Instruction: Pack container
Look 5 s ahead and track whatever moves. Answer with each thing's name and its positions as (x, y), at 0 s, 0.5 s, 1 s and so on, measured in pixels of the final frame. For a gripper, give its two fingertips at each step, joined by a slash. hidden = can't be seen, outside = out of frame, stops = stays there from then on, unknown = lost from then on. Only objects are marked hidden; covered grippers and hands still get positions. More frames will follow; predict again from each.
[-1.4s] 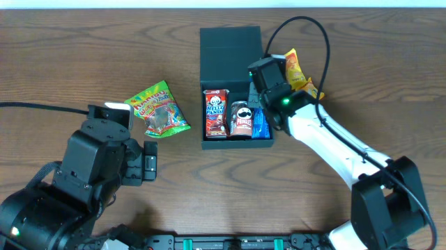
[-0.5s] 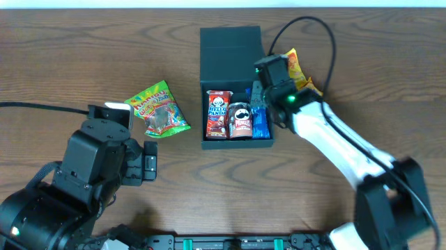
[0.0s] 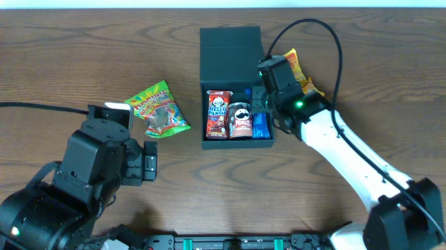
small Pringles can: (240, 121) (239, 123) (239, 126) (239, 128) stops
blue snack packet: (259, 113) (259, 115) (259, 117) (258, 118) (258, 120) stops
robot's right gripper: (259, 92)/(259, 92) (248, 96)/(248, 96) (238, 103)/(238, 103) (236, 99)/(236, 99) (240, 105)/(240, 105) (242, 105)/(242, 105) (279, 71)/(290, 70) (310, 76)/(345, 69) (307, 95)/(330, 74) (303, 105)/(320, 87) (301, 98)/(315, 84)

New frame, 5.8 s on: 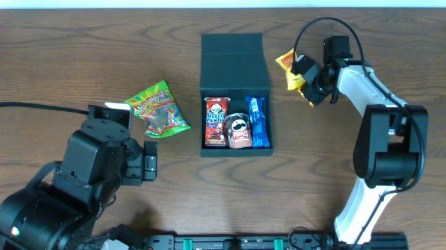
small yellow snack packet: (311, 92) (307, 93) (287, 88) (253, 95) (245, 101) (241, 105) (237, 111) stops
robot's right gripper: (306, 94)/(311, 89) (302, 98)/(307, 94) (282, 83)/(285, 79) (248, 94)/(250, 89) (242, 101)/(243, 96) (241, 104)/(241, 91) (236, 99)/(237, 87) (225, 98)/(243, 72) (283, 87)/(320, 69) (292, 66)/(328, 51) (280, 68)/(309, 54)

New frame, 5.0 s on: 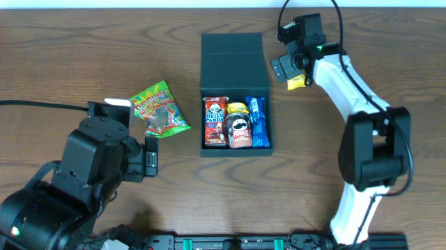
long yellow-orange snack packet: (292, 69) (292, 69) (292, 69) (292, 69) (292, 69) (292, 69) (293, 69) (297, 65) (305, 62) (298, 83) (282, 125)
robot's right gripper: (280, 68)/(309, 54) (292, 66)/(319, 58) (283, 73)/(307, 64) (275, 73)/(298, 61) (283, 71)/(307, 61) (283, 72)/(300, 65) (285, 71)/(296, 67) (290, 67)/(297, 65) (304, 58)/(308, 58) (294, 78)/(296, 77) (272, 110)/(280, 109)

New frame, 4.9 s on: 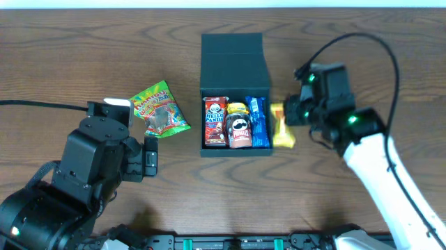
long yellow-orange snack packet: (282, 125) hidden (285, 124) hidden hidden hidden (286, 122) (284, 119) (272, 118) (262, 123) (259, 125)
robot's right gripper: (281, 105)/(289, 105) (280, 129)/(290, 130) (285, 131)/(296, 134) (284, 126)/(296, 129) (280, 126)/(289, 128) (282, 125)/(286, 126) (285, 126)/(287, 126) (286, 122)/(287, 122) (266, 123)/(268, 123) (263, 127)/(267, 127) (262, 121)/(264, 121)

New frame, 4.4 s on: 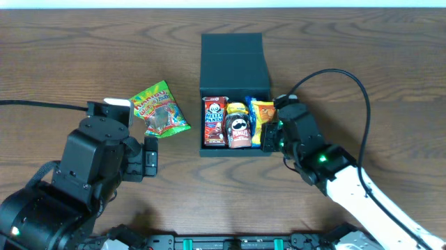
robot's right gripper: (263, 127)/(265, 127) (262, 121)/(265, 121) (257, 126)/(258, 126) (262, 128)/(262, 128) (264, 123)/(264, 123) (256, 127)/(257, 127) (256, 130)/(256, 130) (250, 129)/(251, 129) (254, 135)/(255, 134) (255, 125)/(255, 125) (304, 130)/(327, 126)

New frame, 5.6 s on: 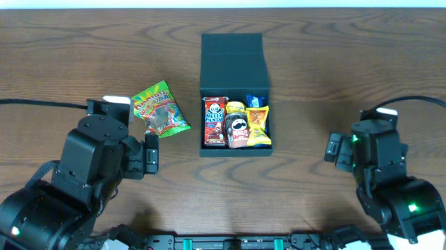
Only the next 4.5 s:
green Haribo candy bag: (158, 110) (158, 110) (158, 110) (158, 110) (158, 110) (158, 110) (158, 110) (159, 109) (174, 111) (199, 115)
robot's left gripper: (103, 128)/(151, 134) (103, 128)/(151, 134) (100, 129)/(148, 128) (134, 102)/(169, 84) (139, 112)/(167, 95) (148, 119)/(175, 105) (153, 120)/(179, 106) (156, 118)/(172, 111) (158, 119)/(165, 117) (197, 111)/(205, 111)
robot's right gripper: (337, 134)/(381, 143) (361, 123)/(402, 140) (390, 128)/(423, 157) stops

